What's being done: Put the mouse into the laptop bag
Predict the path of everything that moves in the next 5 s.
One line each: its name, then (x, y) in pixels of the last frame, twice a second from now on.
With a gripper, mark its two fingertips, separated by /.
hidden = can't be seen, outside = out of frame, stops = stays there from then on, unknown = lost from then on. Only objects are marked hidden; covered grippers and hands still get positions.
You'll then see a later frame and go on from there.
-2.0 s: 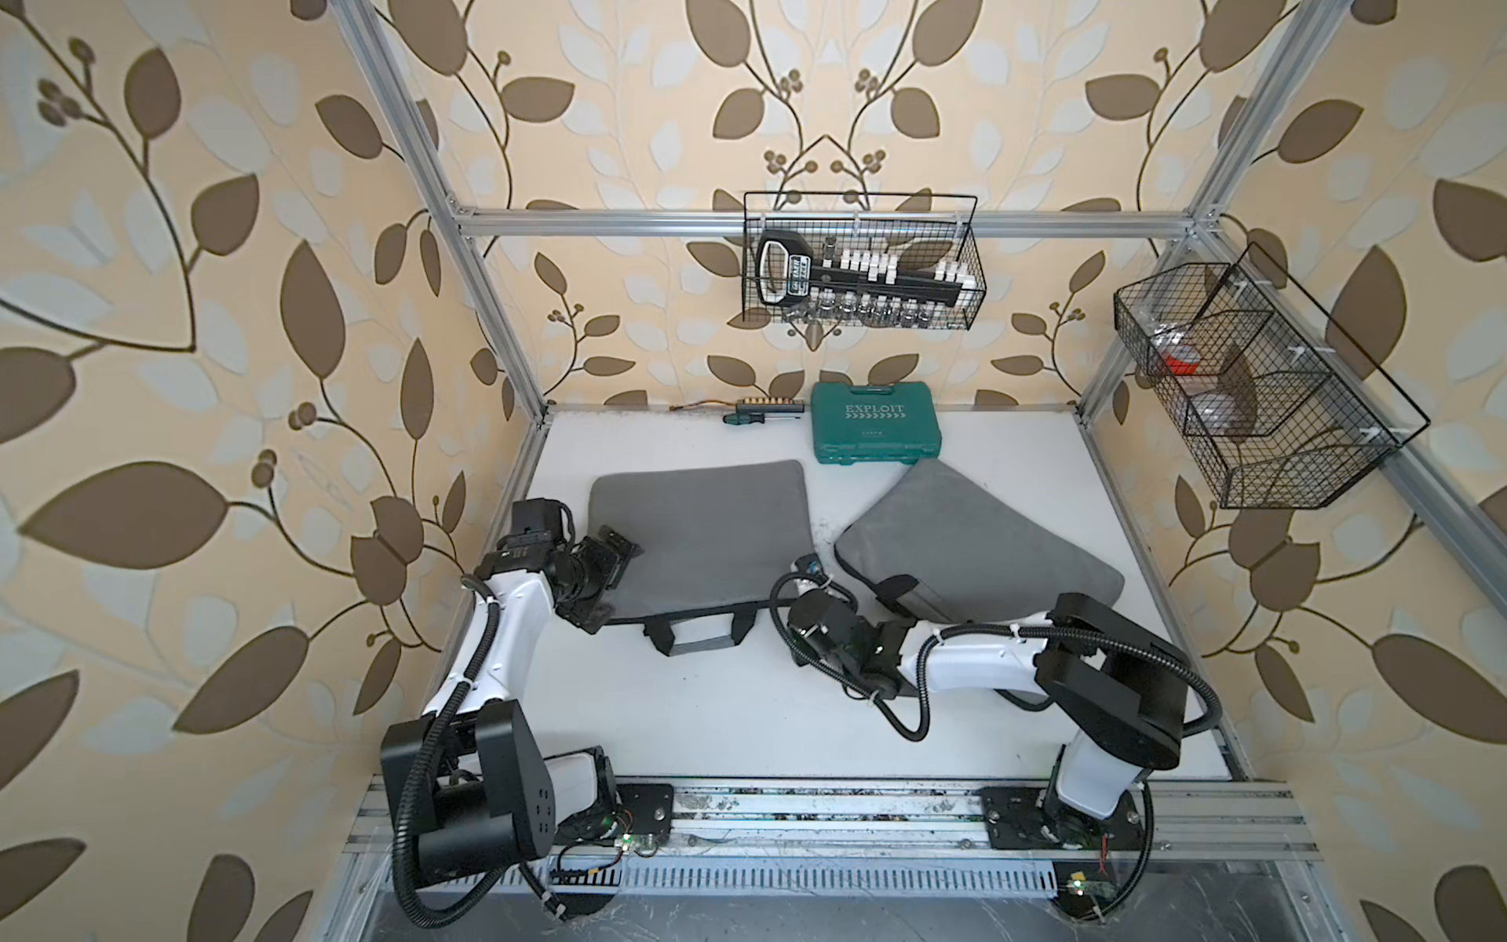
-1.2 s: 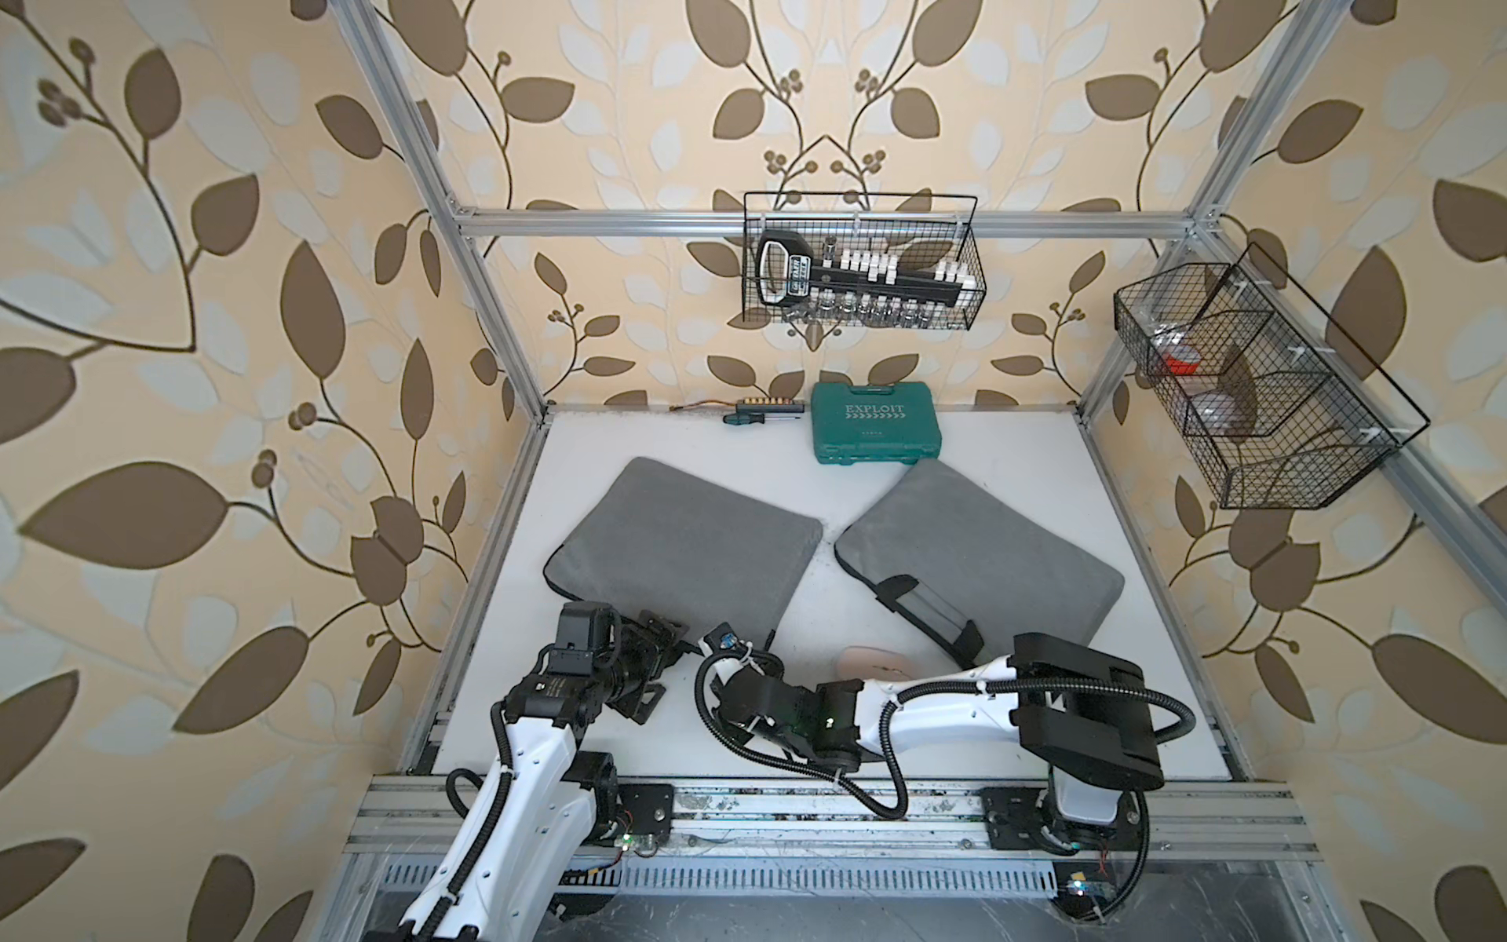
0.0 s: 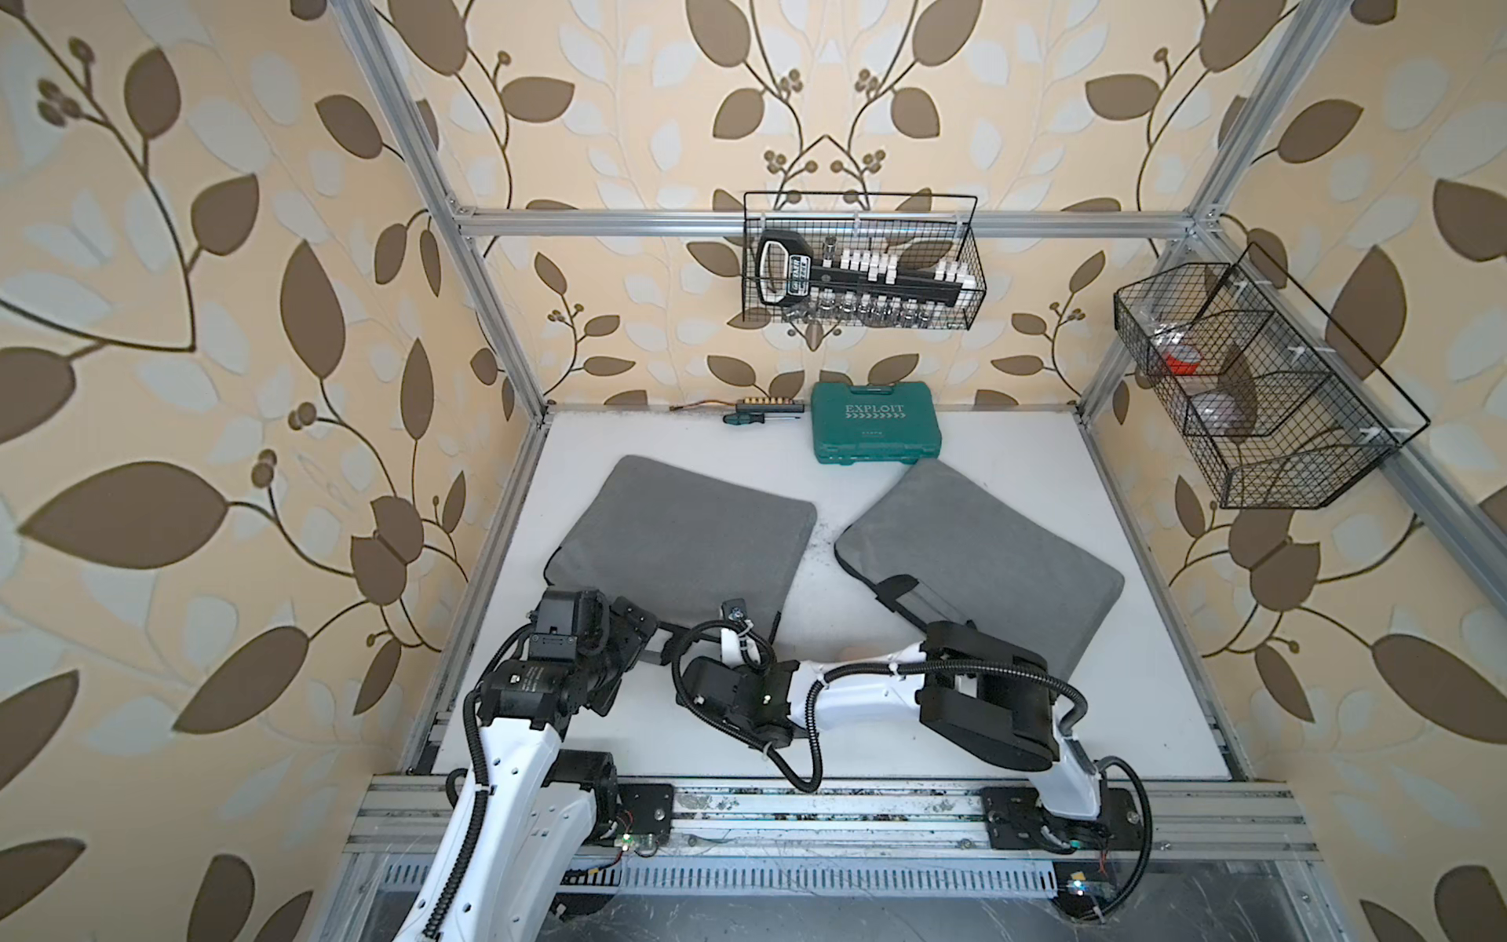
grey laptop bag with protruding handle: (683, 544) (683, 561) (682, 575) (682, 571) (685, 560) (685, 560) (685, 560) (685, 560) (679, 549) (664, 520) (664, 520)
robot's left gripper: (620, 676)/(653, 619) (670, 677)/(693, 628) (685, 647)/(687, 644) (684, 646)/(687, 641) (650, 633)/(677, 589) (663, 696)/(681, 655) (687, 668)/(689, 661) (688, 663)/(690, 658) (677, 648)/(679, 644) (629, 627)/(651, 591) (628, 593)/(656, 541)
robot's right gripper: (729, 657)/(731, 656) (715, 699)/(717, 698) (712, 703)/(714, 701) (749, 688)/(750, 687) (707, 702)/(708, 701) (697, 700)/(698, 699) (699, 708)/(700, 706) (742, 677)/(744, 676) (733, 667)/(743, 660) (804, 601)/(859, 595) (991, 568)/(1042, 603)

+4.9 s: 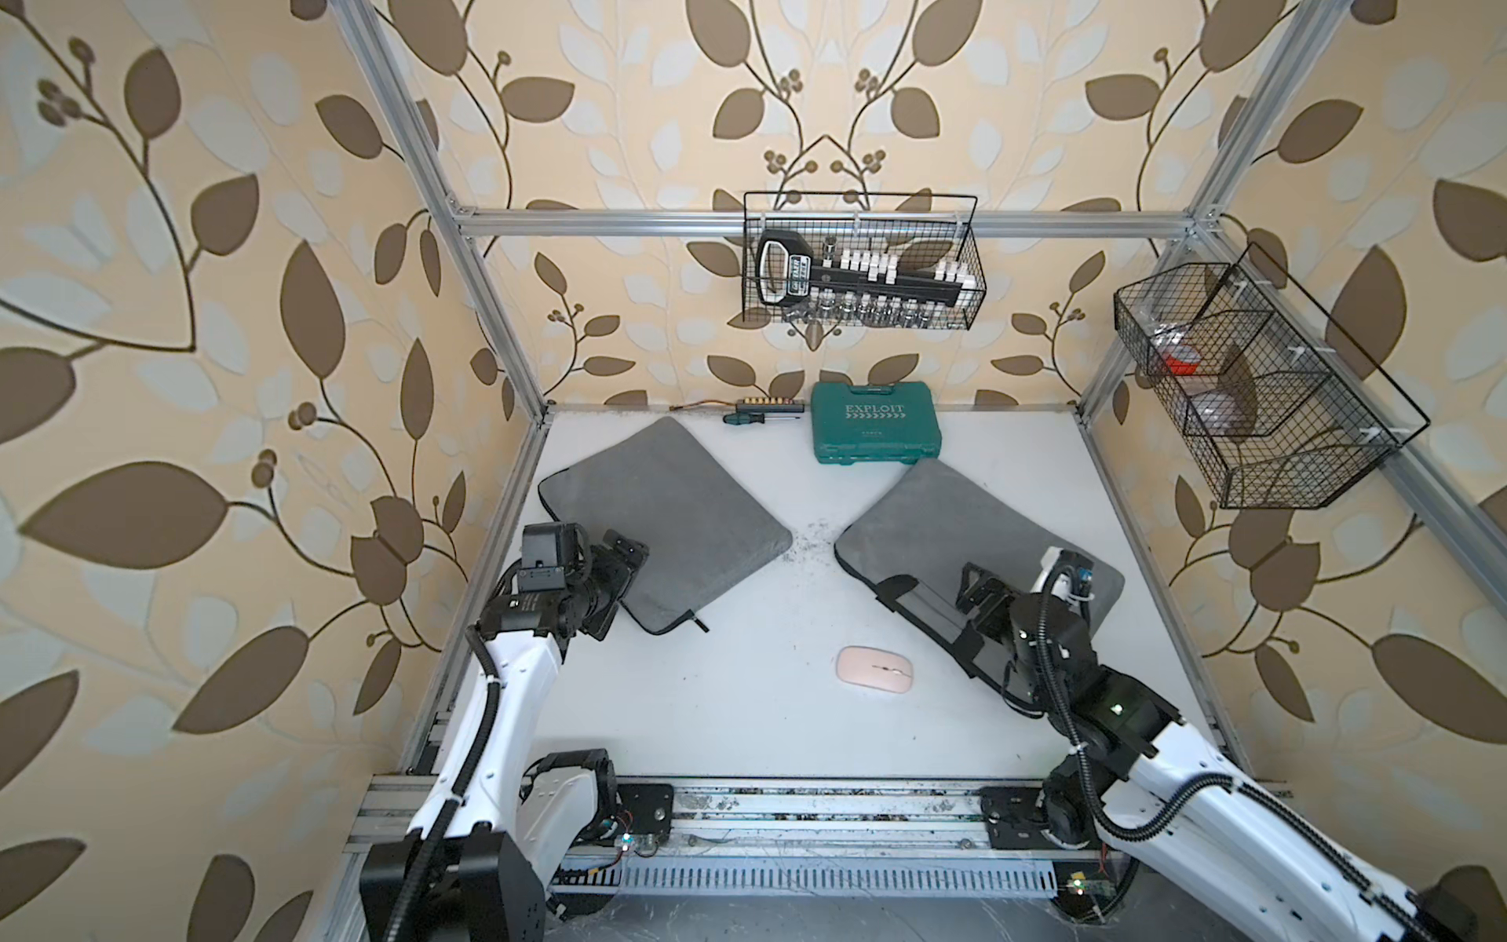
grey laptop bag with black straps: (977, 575) (977, 575) (973, 571) (945, 565) (914, 565) (903, 565) (902, 565) (902, 565) (907, 565) (921, 565) (935, 565)
pink computer mouse: (874, 669) (874, 669) (874, 669) (861, 671) (827, 677) (808, 681) stops
green-handled screwdriver: (758, 419) (758, 419) (758, 419) (758, 427) (759, 443) (763, 458) (768, 469) stops
robot's left gripper: (617, 603)/(645, 549) (739, 609)/(783, 577) (820, 611)/(870, 589) (836, 598)/(888, 578) (822, 604)/(871, 586) (811, 593)/(851, 576) (822, 585)/(830, 582) (822, 585)/(830, 582) (823, 586)/(830, 584) (793, 619)/(838, 597) (842, 629)/(861, 621)
robot's right gripper: (964, 568)/(1016, 597) (1061, 598)/(1101, 653) (1032, 612)/(1060, 663) (930, 625)/(974, 652) (890, 655)/(937, 668) (858, 678)/(904, 674) (857, 703)/(900, 695) (857, 686)/(884, 683) (875, 689)/(877, 689) (889, 691)/(891, 691) (887, 698)/(888, 698)

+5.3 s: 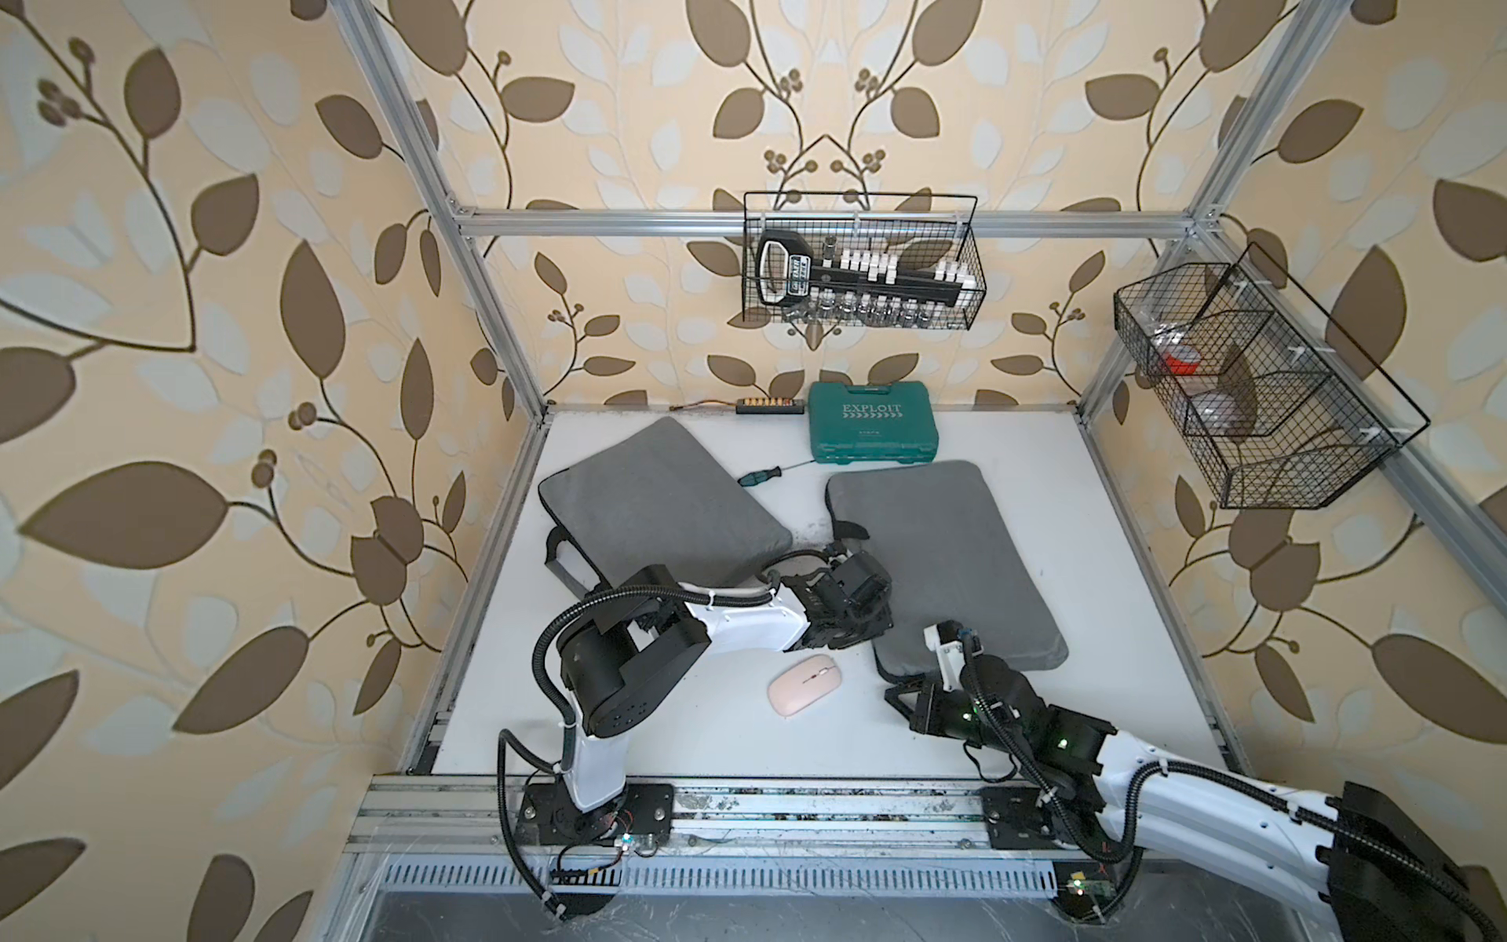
grey laptop bag with black straps: (944, 565) (963, 556) (982, 546) (990, 545) (992, 547) (973, 553) (948, 552) (944, 552) (954, 554) stops
green tool case: (874, 422) (874, 422) (874, 422) (874, 422) (874, 422) (869, 422) (827, 424) (801, 426) stops
green-handled screwdriver: (770, 471) (770, 471) (770, 471) (770, 471) (770, 471) (766, 470) (737, 456) (720, 447) stops
black and yellow strip with wire: (768, 405) (768, 405) (768, 405) (768, 405) (768, 405) (766, 405) (730, 405) (706, 405) stops
robot's left gripper: (878, 622)/(883, 620) (861, 636)/(909, 619) (830, 600)/(882, 578) (835, 548)/(879, 524) (896, 524)/(900, 521) (883, 531)/(885, 530) (853, 575)/(855, 573) (851, 588)/(863, 579) (830, 590)/(872, 562) (853, 579)/(871, 569) (860, 569)/(864, 567)
robot's right gripper: (885, 696)/(886, 696) (917, 668)/(918, 669) (966, 657)/(967, 658) (989, 661)/(989, 663) (972, 668)/(972, 670) (960, 667)/(960, 669) (996, 667)/(996, 669) (1027, 662)/(1028, 664) (1076, 644)/(1076, 646) (1069, 645)/(1070, 647) (1032, 635)/(1033, 637)

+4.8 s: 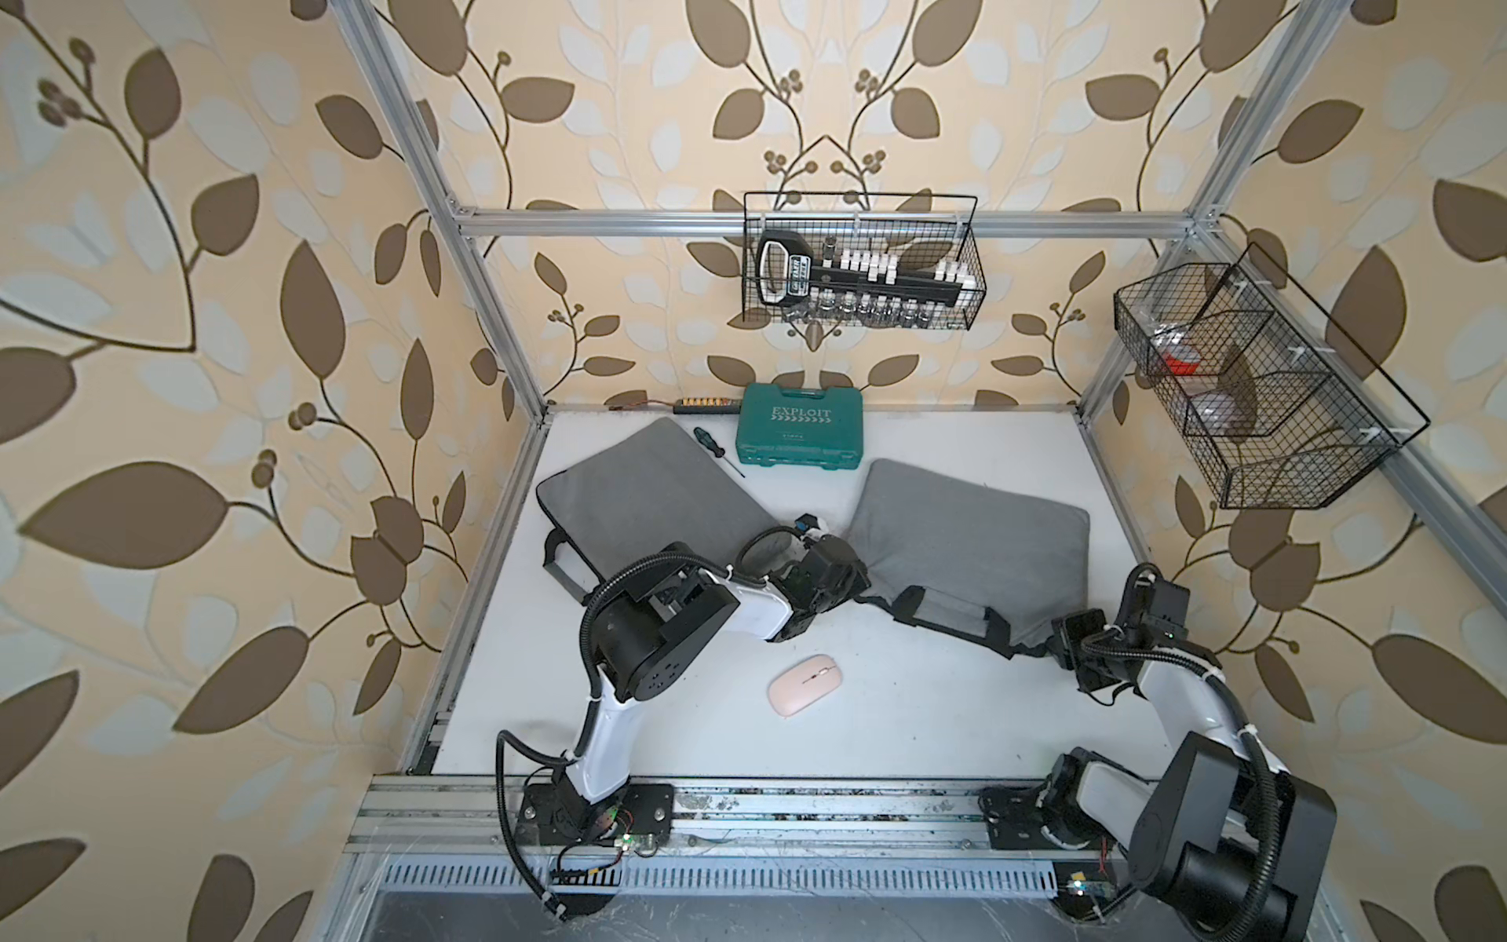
robot's left gripper: (863, 572)/(867, 570) (852, 584)/(856, 582) (849, 601)/(883, 578) (850, 601)/(885, 580) (864, 635)/(910, 618) (932, 636)/(984, 623) (939, 595)/(942, 593) (933, 587)/(936, 585) (935, 595)/(938, 594) (941, 609)/(943, 608) (933, 637)/(981, 630)
robot's right gripper: (1044, 638)/(1045, 640) (1061, 644)/(1062, 646) (1082, 638)/(1082, 640) (1071, 661)/(1071, 663) (1079, 652)/(1080, 654) (1045, 647)/(1047, 649) (1015, 651)/(1016, 653) (990, 657)/(991, 658) (973, 664)/(974, 665) (983, 667)/(984, 669) (1040, 658)/(1041, 659)

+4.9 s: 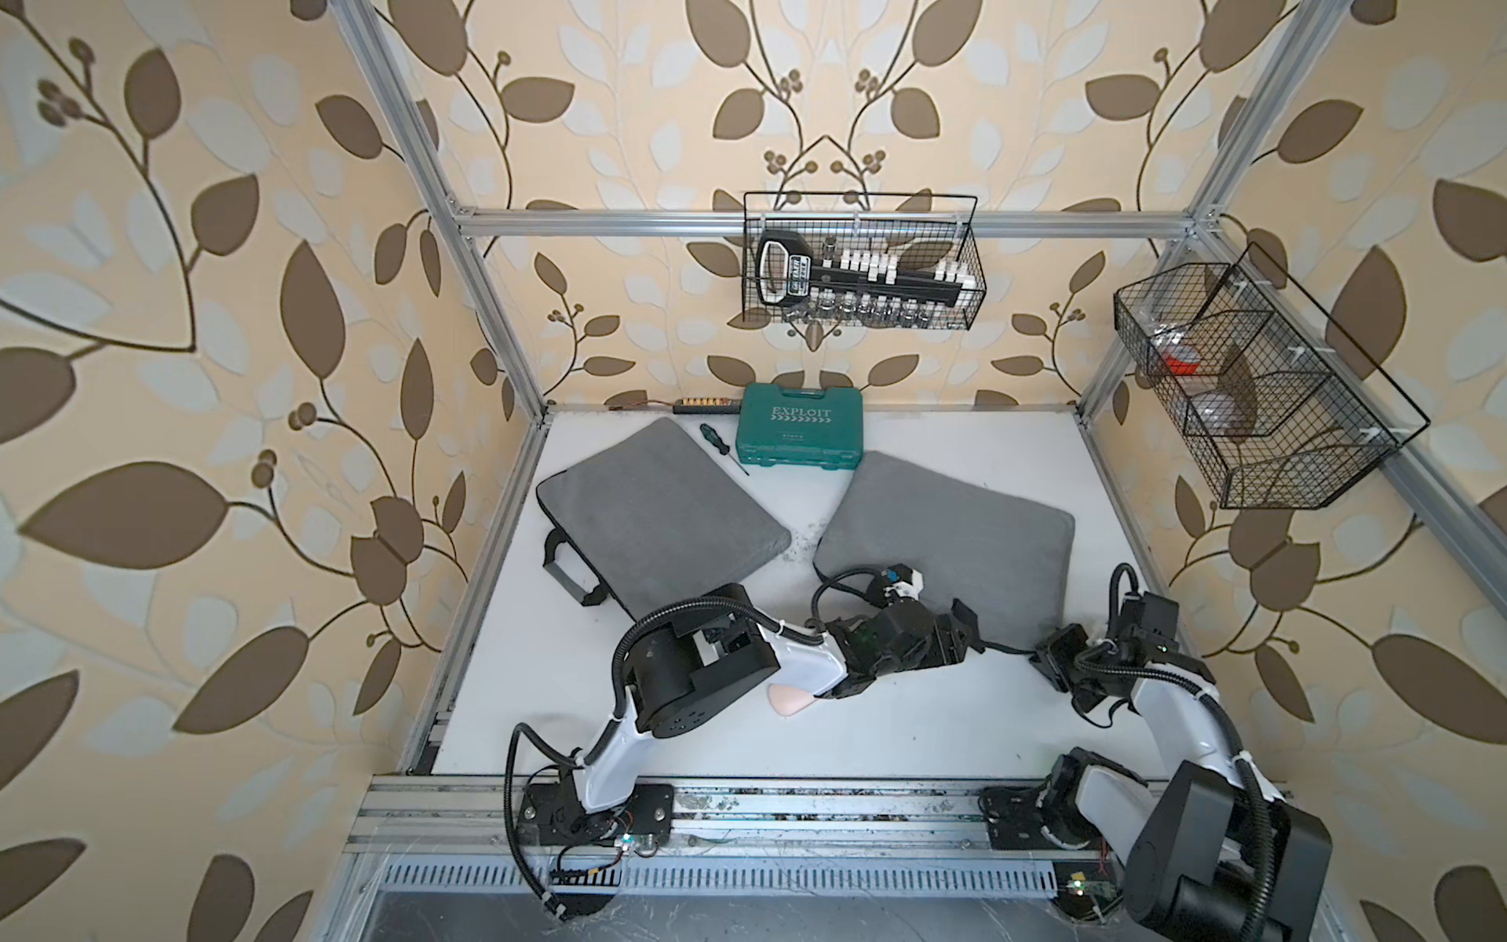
robot's left gripper: (933, 637)/(970, 631) (865, 572)/(914, 557) (839, 589)/(863, 582) (876, 576)/(878, 576) (821, 561)/(863, 539) (856, 540)/(859, 538) (843, 557)/(847, 555) (843, 585)/(851, 580) (822, 586)/(852, 569) (812, 577)/(840, 559) (804, 572)/(831, 554)
robot's right gripper: (1032, 658)/(1033, 659) (1040, 651)/(1041, 652) (1008, 635)/(1009, 637) (978, 646)/(978, 647) (1026, 644)/(1027, 645) (1009, 650)/(1011, 652) (987, 657)/(988, 659) (1029, 625)/(1053, 670) (1037, 616)/(1060, 655) (1009, 609)/(1036, 636) (1031, 612)/(1048, 629)

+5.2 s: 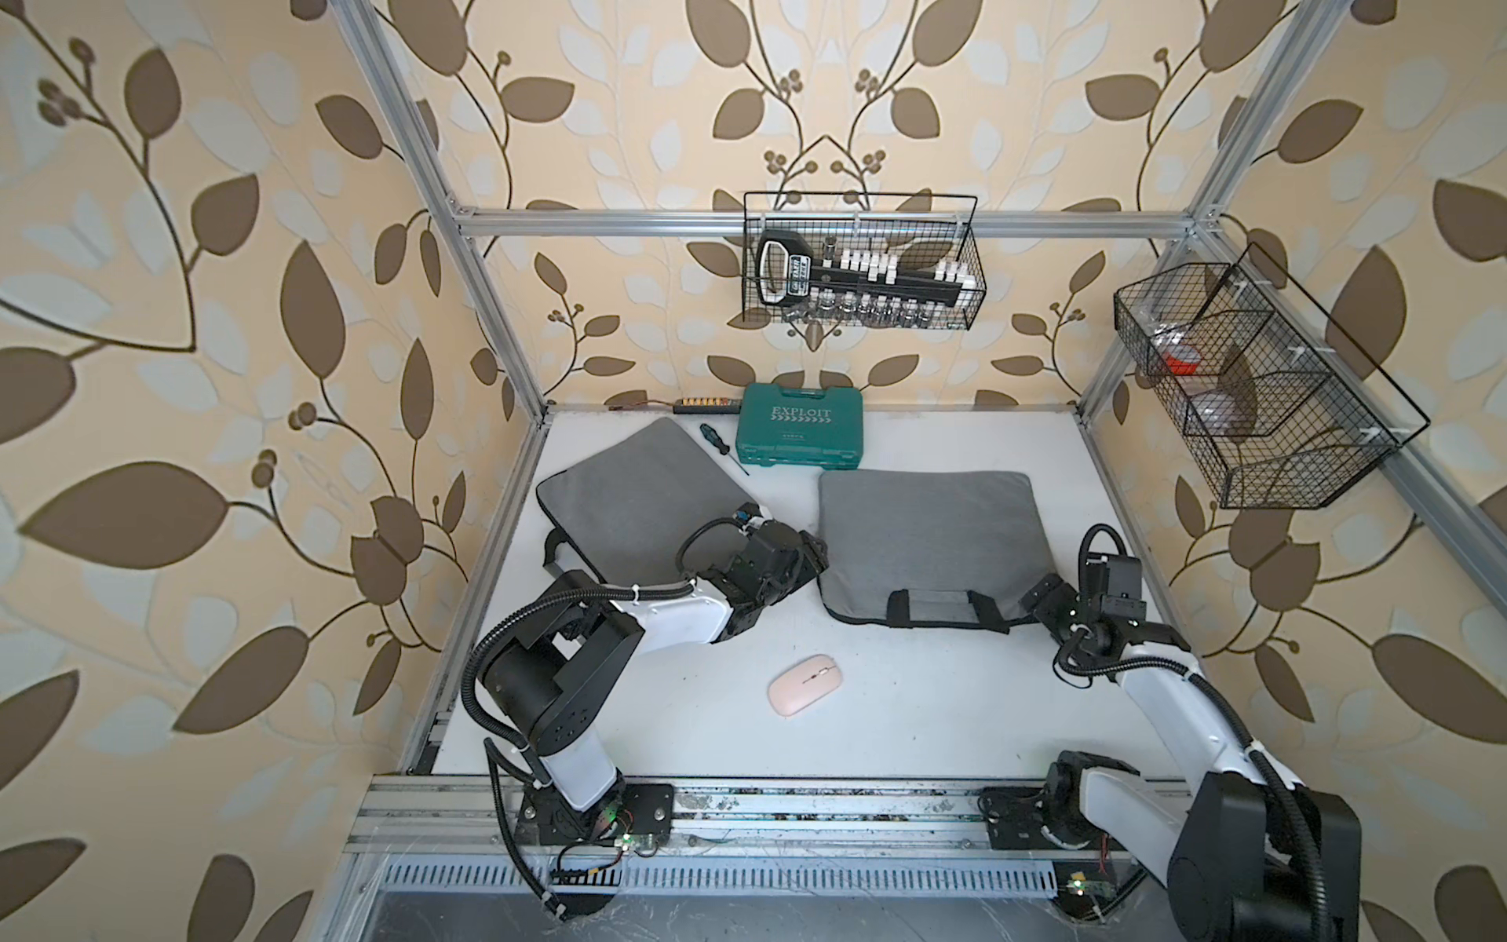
grey laptop bag with protruding handle: (664, 520) (664, 520) (643, 517) (634, 515) stops
grey laptop bag with black straps: (937, 549) (939, 547) (879, 539) (858, 536) (850, 535) (845, 535) (847, 536) (851, 541) (857, 544) (869, 545) (888, 551)
robot's left gripper: (797, 566)/(825, 545) (832, 563)/(858, 545) (779, 545)/(782, 542) (748, 544)/(751, 542) (735, 550)/(755, 534) (736, 548)/(756, 532) (738, 547)/(753, 535) (753, 540)/(756, 537) (755, 541)/(758, 538) (770, 576)/(792, 558) (805, 579)/(812, 574)
robot's right gripper: (1029, 594)/(1069, 636) (1014, 593)/(1053, 636) (1000, 574)/(1042, 614) (952, 601)/(984, 618) (946, 607)/(975, 620) (943, 595)/(957, 601) (948, 600)/(950, 601) (938, 627)/(939, 628) (905, 614)/(906, 615) (972, 596)/(973, 598) (980, 600)/(981, 602)

